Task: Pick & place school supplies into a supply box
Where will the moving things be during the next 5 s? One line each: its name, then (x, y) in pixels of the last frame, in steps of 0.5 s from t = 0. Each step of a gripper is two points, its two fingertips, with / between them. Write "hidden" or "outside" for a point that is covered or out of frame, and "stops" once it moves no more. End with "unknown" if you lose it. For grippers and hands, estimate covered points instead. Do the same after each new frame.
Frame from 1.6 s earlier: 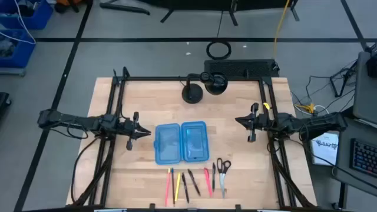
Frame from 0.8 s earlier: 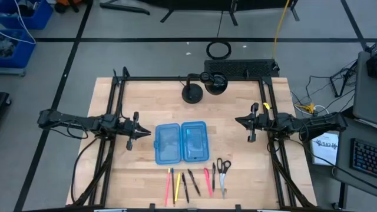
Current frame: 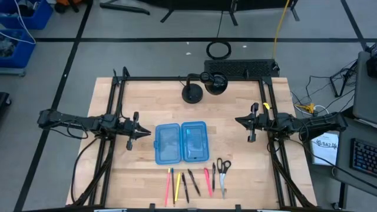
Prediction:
robot's left gripper: (151, 133)/(151, 134) (151, 133)/(151, 134) (151, 133)/(151, 134) (151, 133)/(151, 134) (151, 131)/(151, 133) (151, 127)/(150, 129) (149, 121)/(149, 123) stops
robot's right gripper: (234, 120)/(234, 120) (234, 120)/(234, 120) (234, 120)/(234, 120) (234, 120)/(234, 120) (234, 120)/(234, 120) (239, 114)/(239, 114) (219, 121)/(219, 121) (220, 154)/(220, 154) (219, 163)/(222, 162) (221, 163)/(227, 162) (221, 163)/(227, 162)

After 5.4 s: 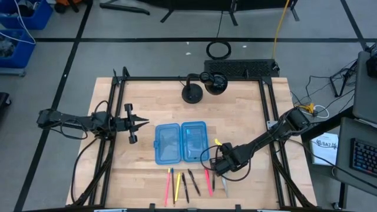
black-handled scissors: (224, 176) (224, 176) (225, 175) (228, 173) (225, 170) (209, 150) (195, 138) (196, 139) (198, 140) (200, 140) (201, 141)
robot's right gripper: (222, 163)/(228, 162) (228, 164)/(234, 163) (229, 162)/(233, 161) (227, 161)/(230, 160) (224, 158)/(227, 158) (204, 135)/(207, 134) (192, 128)/(194, 128) (193, 128)/(195, 128) (196, 126)/(198, 125) (199, 130)/(201, 130) (197, 128)/(200, 127)

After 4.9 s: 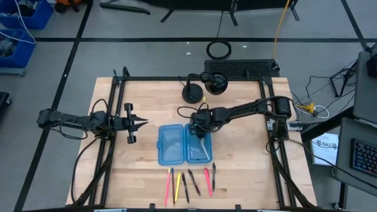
robot's left gripper: (148, 120)/(148, 122) (148, 120)/(148, 122) (150, 122)/(150, 124) (149, 114)/(150, 116) (151, 118)/(152, 120) (151, 119)/(152, 120) (151, 120)/(152, 121) (157, 131)/(157, 131) (161, 160)/(161, 160) (168, 172)/(169, 173) (166, 168)/(173, 172)
robot's right gripper: (197, 129)/(201, 128) (196, 126)/(200, 125) (204, 120)/(204, 119) (214, 127)/(214, 127) (220, 129)/(220, 129) (227, 126)/(227, 126) (230, 126)/(230, 126) stops

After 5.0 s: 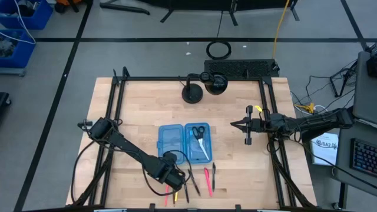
pink pencil: (167, 187) (167, 187) (163, 187) (163, 187) (161, 186) (163, 189) (172, 184) (190, 159) (196, 143) (193, 141) (191, 142)
dark pencil with blue eraser: (173, 187) (173, 187) (178, 187) stops
robot's left gripper: (166, 168)/(173, 172) (164, 167)/(171, 171) (164, 168)/(171, 172) (163, 168)/(170, 172) (168, 170)/(168, 170) (169, 176)/(169, 176) (178, 171)/(178, 172) (200, 143)/(200, 144) (199, 126)/(199, 126) (193, 128)/(194, 128) (191, 129)/(192, 129)

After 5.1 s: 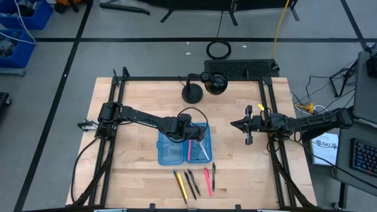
robot's left gripper: (191, 129)/(192, 129) (192, 129)/(193, 129) (192, 131)/(193, 131) (194, 129)/(197, 130) (194, 130)/(199, 131) (188, 130)/(191, 131) (188, 128)/(191, 130) (173, 113)/(174, 117) (167, 127)/(168, 131) (160, 124)/(161, 127) (160, 124)/(161, 127)
robot's right gripper: (230, 124)/(230, 124) (231, 124)/(231, 124) (231, 124)/(231, 124) (230, 124)/(230, 124) (230, 124)/(230, 124) (230, 124)/(230, 124) (230, 124)/(230, 124) (231, 125)/(231, 125) (230, 126)/(230, 126) (230, 117)/(230, 117) (218, 150)/(218, 150)

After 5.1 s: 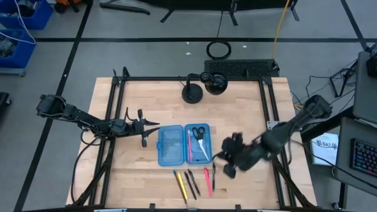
black pen: (214, 177) (214, 177) hidden hidden hidden hidden (227, 180) hidden hidden (233, 178) (232, 179)
robot's right gripper: (217, 157)/(217, 157) (216, 175)/(216, 175) (210, 180)/(214, 178) (214, 181)/(218, 178) (215, 177)/(219, 174) (227, 179)/(231, 176) (237, 177)/(241, 173) (233, 176)/(238, 175) (236, 183)/(241, 181) (237, 184)/(239, 183) (233, 183)/(234, 183)

